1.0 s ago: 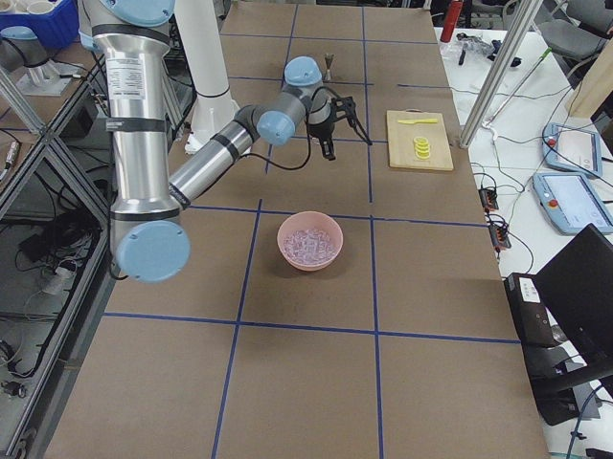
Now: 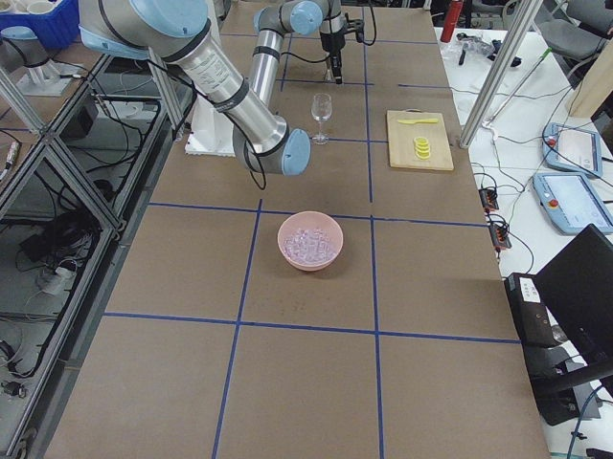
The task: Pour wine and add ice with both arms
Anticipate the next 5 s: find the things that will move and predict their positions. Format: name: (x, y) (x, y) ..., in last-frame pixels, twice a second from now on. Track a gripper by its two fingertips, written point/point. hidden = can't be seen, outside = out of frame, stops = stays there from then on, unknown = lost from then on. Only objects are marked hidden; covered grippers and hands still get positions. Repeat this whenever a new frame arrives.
clear ice cube: (339, 83) (333, 88) (324, 94) (317, 98) (318, 97) (319, 96) (319, 96) (319, 96) (319, 98) (320, 105) (321, 112)
robot's right gripper: (339, 82)/(339, 86) (333, 85)/(333, 89) (324, 92)/(324, 96) (316, 96)/(317, 99) (318, 94)/(318, 97) (319, 93)/(319, 97) (319, 92)/(319, 96) (318, 87)/(319, 97) (320, 87)/(321, 100) (341, 114)/(346, 128) (358, 165)/(370, 184)

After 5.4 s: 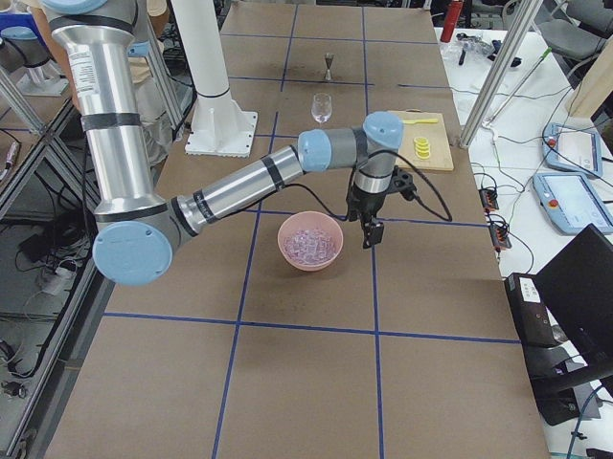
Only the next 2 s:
robot's right gripper: (352, 224)/(365, 249) (314, 300)/(319, 333) (306, 308)/(310, 341) stops

